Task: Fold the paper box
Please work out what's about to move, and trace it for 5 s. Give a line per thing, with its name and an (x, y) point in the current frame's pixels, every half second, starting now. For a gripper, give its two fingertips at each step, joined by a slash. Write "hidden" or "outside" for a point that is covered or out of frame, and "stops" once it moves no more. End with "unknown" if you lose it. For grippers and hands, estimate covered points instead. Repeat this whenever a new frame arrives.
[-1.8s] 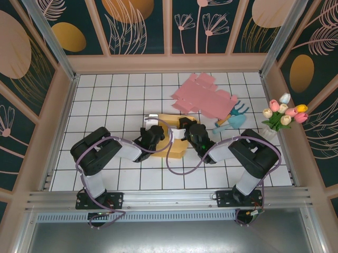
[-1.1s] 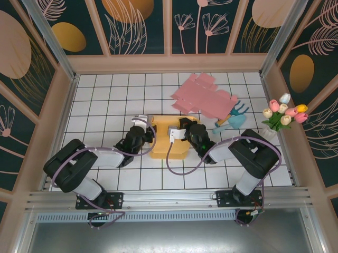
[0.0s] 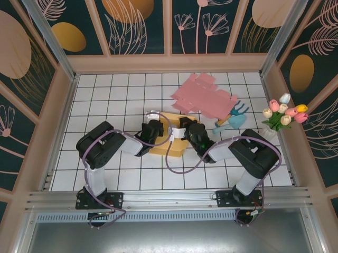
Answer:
orange paper box: (171, 133) (170, 134) (168, 136) (167, 137) (168, 135) (168, 134) (166, 136) (166, 136) (165, 135) (162, 135) (163, 134)
robot's left gripper: (154, 120)/(155, 120) (153, 121)/(154, 121) (143, 128)/(150, 129) (143, 124)/(151, 126) (153, 118)/(154, 118) (150, 117)/(154, 117) (143, 120)/(152, 122) (149, 122)/(151, 122) (149, 124)/(150, 124) (143, 121)/(144, 121) (144, 119)/(145, 119)
robot's right gripper: (180, 119)/(181, 118) (179, 119)/(179, 119) (176, 121)/(176, 121) (177, 121)/(177, 121) (178, 122)/(178, 121) (177, 120)/(177, 120) (175, 122)/(175, 122) (175, 123)/(175, 122) (174, 125)/(175, 123) (171, 129)/(174, 123) (182, 120)/(188, 115)

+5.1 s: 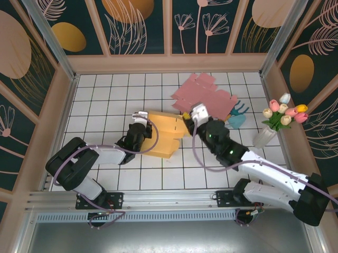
robot's left gripper: (145, 119)/(146, 119) (152, 115)/(153, 115) (150, 117)/(151, 118) (147, 115)/(148, 115) (146, 115)/(147, 116) (145, 117)/(146, 117) stops
robot's right gripper: (186, 113)/(193, 109) (210, 117)/(218, 117) (199, 125)/(206, 123) (190, 122)/(197, 120) (190, 119)/(191, 118) (193, 120)/(193, 120) (188, 120)/(189, 120) (183, 120)/(184, 120) (180, 119)/(180, 119) (182, 119)/(183, 119) (187, 118)/(188, 118)

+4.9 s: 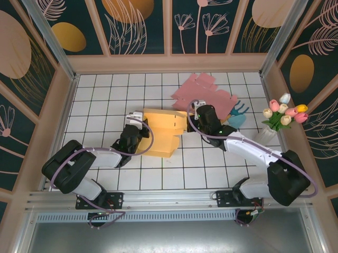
robot's right gripper: (189, 118)/(190, 118) (179, 121)/(180, 121) (183, 123)/(183, 123) (188, 125)/(188, 125) (187, 128)/(187, 128) (183, 128)/(183, 128) (179, 128)/(179, 128) (186, 124)/(187, 124) (207, 118)/(215, 117) (197, 126)/(204, 122) (186, 134)/(190, 129)

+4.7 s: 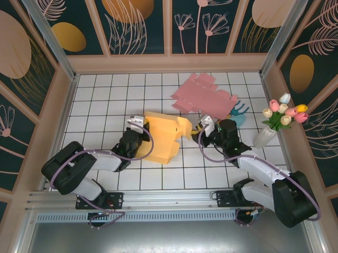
orange paper box: (160, 136) (161, 136) (161, 137) (162, 135) (166, 133) (168, 131) (169, 130) (170, 129) (170, 129) (169, 130) (167, 132)
robot's left gripper: (145, 120)/(147, 120) (148, 120)/(149, 120) (150, 121)/(151, 121) (149, 121)/(150, 121) (151, 122)/(152, 122) (149, 122)/(150, 122) (148, 122)/(149, 122) (148, 122)/(148, 121) (148, 120)/(149, 120) (165, 107)/(166, 107) (166, 118)/(166, 119)
robot's right gripper: (191, 132)/(196, 127) (184, 135)/(188, 129) (180, 136)/(184, 130) (177, 130)/(182, 125) (182, 123)/(185, 121) (184, 116)/(187, 115) (179, 118)/(184, 117) (179, 117)/(185, 114) (179, 117)/(189, 114) (205, 114)/(217, 112) (207, 120)/(218, 118)

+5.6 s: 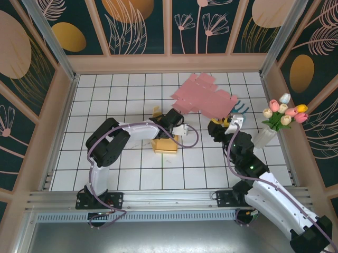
orange paper box: (165, 135) (164, 133) (165, 133) (166, 134) (165, 135) (165, 135) (164, 135) (164, 135) (168, 136) (172, 136) (172, 136)
robot's left gripper: (170, 126)/(170, 127) (170, 123)/(170, 127) (170, 116)/(170, 124) (177, 99)/(181, 107) (150, 103)/(162, 106) (155, 115)/(160, 116) (148, 112)/(158, 115) (143, 109)/(154, 112) (146, 114)/(157, 117) (154, 113)/(165, 115) (157, 111)/(168, 113)
robot's right gripper: (212, 119)/(223, 119) (212, 119)/(223, 119) (212, 119)/(223, 119) (211, 120)/(222, 120) (206, 123)/(216, 122) (204, 124)/(214, 123) stops

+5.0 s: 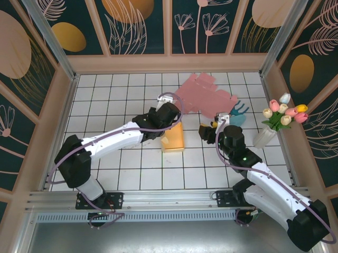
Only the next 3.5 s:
orange paper box: (172, 136) (169, 138) (164, 137) (166, 138) (167, 141) stops
robot's left gripper: (157, 111)/(168, 114) (161, 112)/(162, 112) (164, 117)/(165, 117) (171, 123)/(171, 123) (173, 126)/(173, 127) (174, 128)/(174, 128) (173, 130)/(173, 130) (173, 131)/(173, 131)
robot's right gripper: (201, 125)/(211, 123) (201, 125)/(211, 123) (187, 131)/(192, 123) (185, 124)/(187, 117) (186, 126)/(187, 118) (181, 130)/(181, 123) (177, 133)/(177, 126) (175, 135)/(175, 132)

